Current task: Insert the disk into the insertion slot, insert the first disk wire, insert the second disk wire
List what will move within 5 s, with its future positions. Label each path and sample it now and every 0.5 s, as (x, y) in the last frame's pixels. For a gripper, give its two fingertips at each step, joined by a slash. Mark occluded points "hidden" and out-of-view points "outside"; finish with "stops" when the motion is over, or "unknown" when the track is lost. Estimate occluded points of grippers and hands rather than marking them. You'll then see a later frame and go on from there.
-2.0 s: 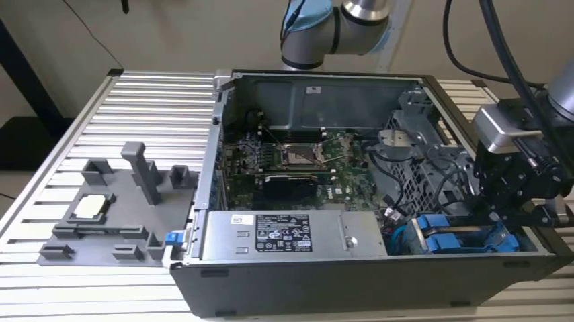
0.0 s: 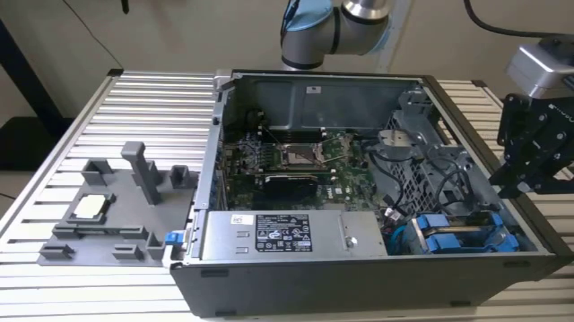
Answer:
gripper: (500, 180)/(509, 192) (498, 177)/(506, 188) (490, 166)/(497, 177) (478, 158)/(485, 170) (463, 151)/(469, 162) (456, 152)/(462, 162) (446, 150)/(452, 160) (438, 149)/(444, 159) (428, 150)/(434, 160) (424, 152)/(430, 162) (419, 153)/(425, 163)

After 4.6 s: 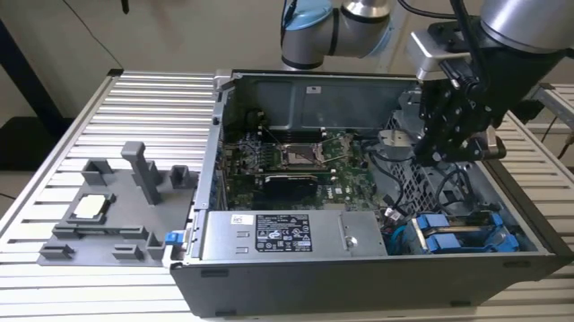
gripper: (423, 152)/(429, 162) (418, 153)/(424, 163) (416, 154)/(422, 164) (413, 154)/(418, 164) stops

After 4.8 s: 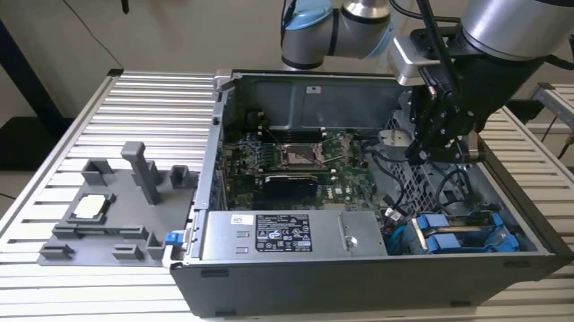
black disk cable: (385, 170) (389, 173) (394, 175) (398, 178) (403, 181) (400, 179) (393, 175) (387, 171) stops
gripper: (415, 157)/(416, 160) (417, 162)/(419, 166) (422, 172)/(424, 175) (427, 178)/(429, 181) (437, 180)/(439, 183) (448, 184)/(450, 187) (458, 190)/(461, 193) (459, 192)/(462, 195) (457, 185)/(459, 188) (452, 175)/(454, 178) (448, 165)/(450, 169)

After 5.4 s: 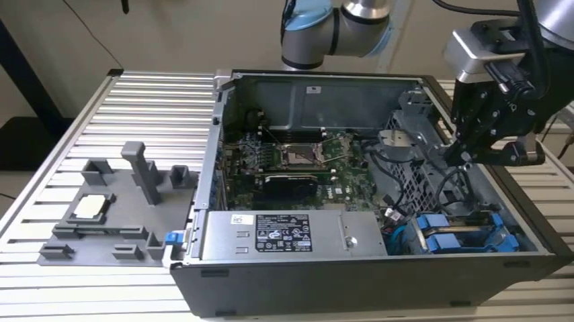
gripper: (453, 157)/(455, 161) (452, 156)/(454, 159) (445, 151)/(447, 154) (441, 149)/(446, 157) (428, 148)/(438, 164) (416, 151)/(426, 168) (414, 152)/(423, 168) (416, 153)/(425, 169) (416, 156)/(421, 166) stops

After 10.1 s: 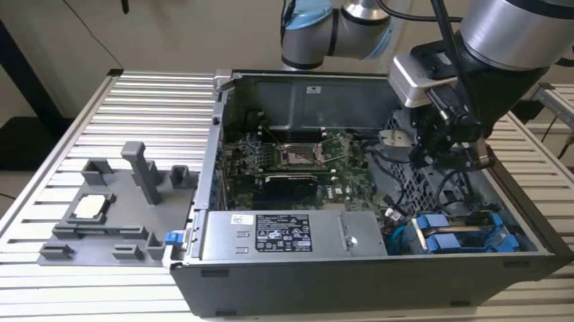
black disk cable: (387, 171) (391, 173) (395, 175) (400, 178) (406, 182) (409, 184) (411, 185) (411, 185) (414, 186) (417, 187) (420, 188)
gripper: (419, 159)/(421, 162) (426, 162)/(428, 166) (431, 168)/(433, 172) (436, 178)/(439, 181) (444, 188)/(447, 191) (447, 192)/(450, 196) (446, 194)/(449, 197) (445, 193)/(447, 197) (451, 194)/(454, 198) (456, 193)/(459, 197) (460, 195)/(463, 199)

